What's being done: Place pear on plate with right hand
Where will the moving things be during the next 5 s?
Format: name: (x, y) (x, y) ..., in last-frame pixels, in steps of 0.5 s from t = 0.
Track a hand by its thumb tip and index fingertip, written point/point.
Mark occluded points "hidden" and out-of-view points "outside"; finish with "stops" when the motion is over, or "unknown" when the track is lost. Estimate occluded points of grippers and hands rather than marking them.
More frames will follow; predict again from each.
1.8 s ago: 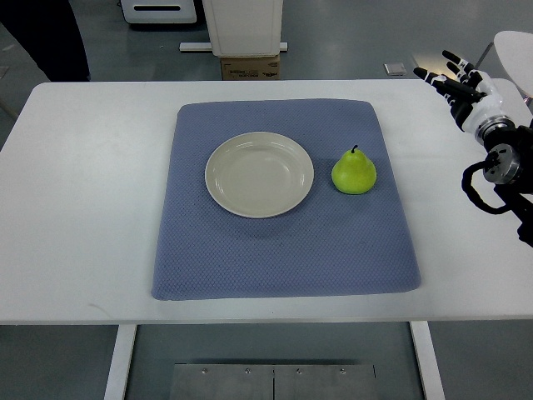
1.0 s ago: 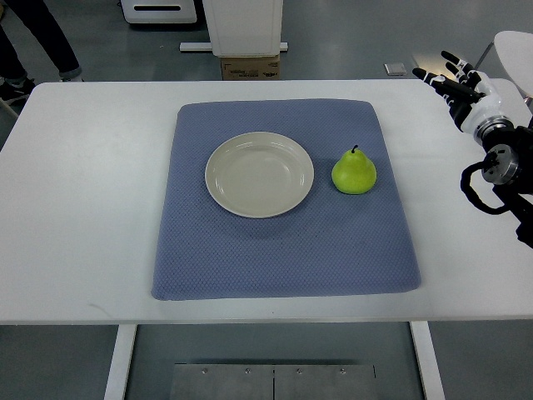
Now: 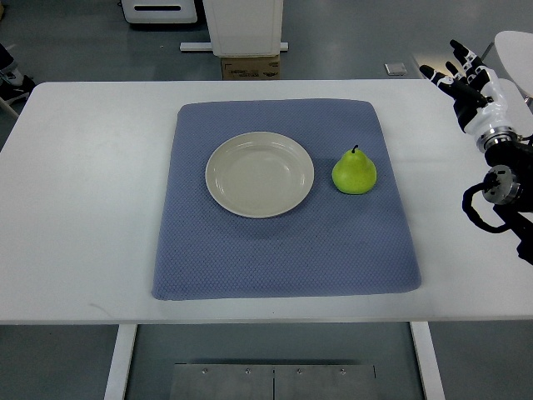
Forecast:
green pear: (354, 173) (354, 173) (354, 173) (354, 173) (354, 173) (354, 173) (355, 173) (352, 175) (346, 176) (346, 160) (329, 135)
five-fingered robot hand: (421, 68)/(451, 42) (407, 75)/(425, 49) (391, 139)/(398, 98) (377, 175)/(382, 132) (356, 182)/(359, 137) (335, 189)/(336, 143) (335, 191)/(336, 146) (333, 194)/(334, 150) (328, 192)/(331, 152) (327, 177)/(330, 136) (309, 153)/(313, 110)

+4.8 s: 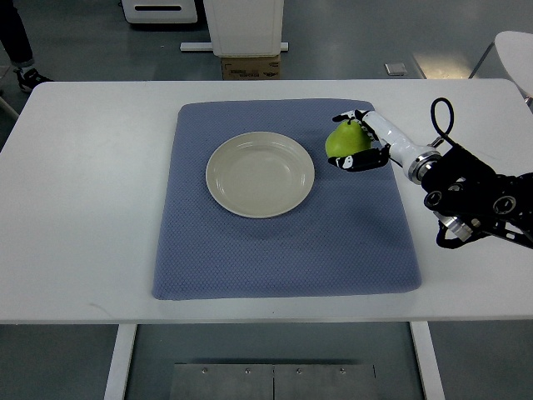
green pear: (348, 143) (302, 122) (256, 101) (225, 91) (246, 120) (267, 148) (280, 164) (277, 165) stops
five-fingered robot hand: (328, 160)/(333, 119) (282, 143)/(284, 98) (235, 125)/(235, 77) (204, 117)/(202, 66) (226, 142)/(227, 96) (249, 167)/(251, 125) (261, 181)/(266, 142) (259, 188)/(261, 140) (236, 177)/(235, 123) (264, 147)/(274, 101) (302, 117)/(326, 82)

